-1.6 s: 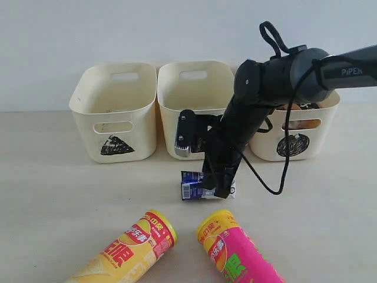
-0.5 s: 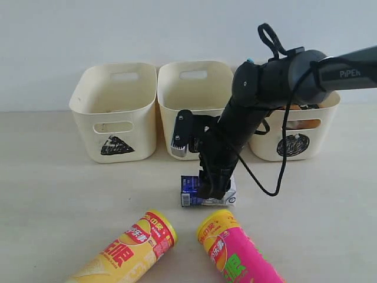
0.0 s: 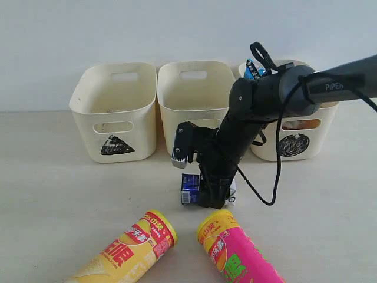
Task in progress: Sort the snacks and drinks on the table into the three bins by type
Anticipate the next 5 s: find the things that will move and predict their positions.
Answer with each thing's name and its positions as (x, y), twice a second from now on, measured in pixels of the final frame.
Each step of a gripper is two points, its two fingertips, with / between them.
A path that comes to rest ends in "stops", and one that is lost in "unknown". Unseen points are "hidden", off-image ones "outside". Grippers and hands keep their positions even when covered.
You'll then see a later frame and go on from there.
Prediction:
blue and white drink carton: (208, 190) (203, 175) (199, 160) (184, 76) (193, 66) (202, 81) (203, 108) (203, 124) stops
robot's right gripper: (201, 207)/(203, 180) (202, 192)/(202, 173) (191, 176)/(189, 154) (168, 77)/(182, 59) (188, 76)/(204, 63) (187, 75)/(204, 65) (181, 82)/(208, 66) (195, 91)/(195, 91) (268, 96)/(268, 96) outside outside

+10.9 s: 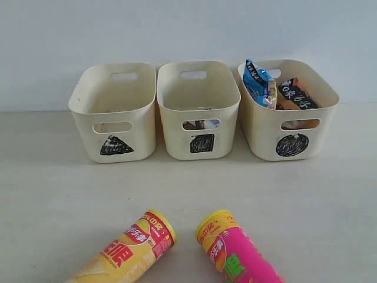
yellow chip can: (117, 259) (117, 259) (117, 259) (117, 259) (117, 259) (112, 259) (102, 249) (94, 208) (97, 113) (102, 53) (109, 65)
robot's left gripper: outside (53, 161)/(55, 162) (92, 204)/(94, 207) (95, 217)/(121, 264) (101, 230)/(128, 276) (106, 240)/outside (111, 248)/(130, 277) (109, 205)/(131, 233) (100, 98)/(128, 113) (102, 41)/(131, 48) (110, 59)/(136, 63)

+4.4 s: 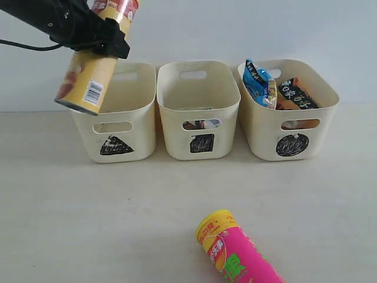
yellow chip can: (100, 51) (107, 63) (115, 75) (122, 87) (124, 97) (127, 107) (129, 115) hidden hidden (129, 115) hidden
robot's left gripper: (98, 46)/(128, 55) (107, 53)/(135, 56) (114, 72)/(139, 75) (112, 76)/(142, 78) (110, 70)/(141, 73) (110, 54)/(112, 55) (107, 94)/(108, 95) (141, 127)/(141, 129) (193, 171)/(192, 174) (244, 210)/(221, 246) (263, 239)/outside

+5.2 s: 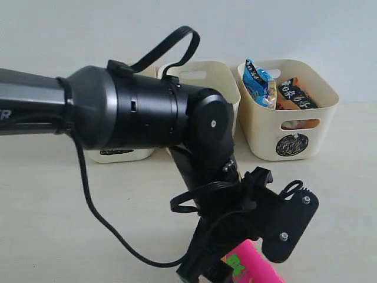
pink chip can: (244, 263) (246, 264) (251, 268) (251, 256) (246, 187) (177, 121) (121, 68) (113, 48) (111, 81) (110, 108) (110, 108)
robot's left gripper: (263, 240)/outside (263, 254)/outside (261, 254)/outside (263, 242)/(240, 278) (252, 165)/(236, 209) (166, 114)/(170, 149) (107, 73)/(131, 92) (101, 63)/(130, 65) (95, 77)/(123, 77) (92, 77)/(125, 76) (77, 52)/(79, 52)

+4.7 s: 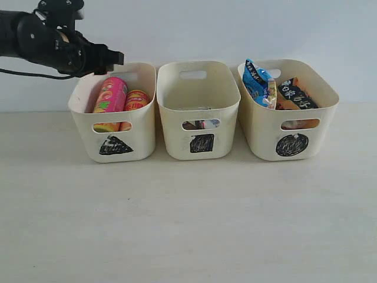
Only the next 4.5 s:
robot's left gripper: (91, 65)/(112, 66) (59, 53)/(61, 54) (18, 75)/(21, 76) outside outside outside outside outside outside outside

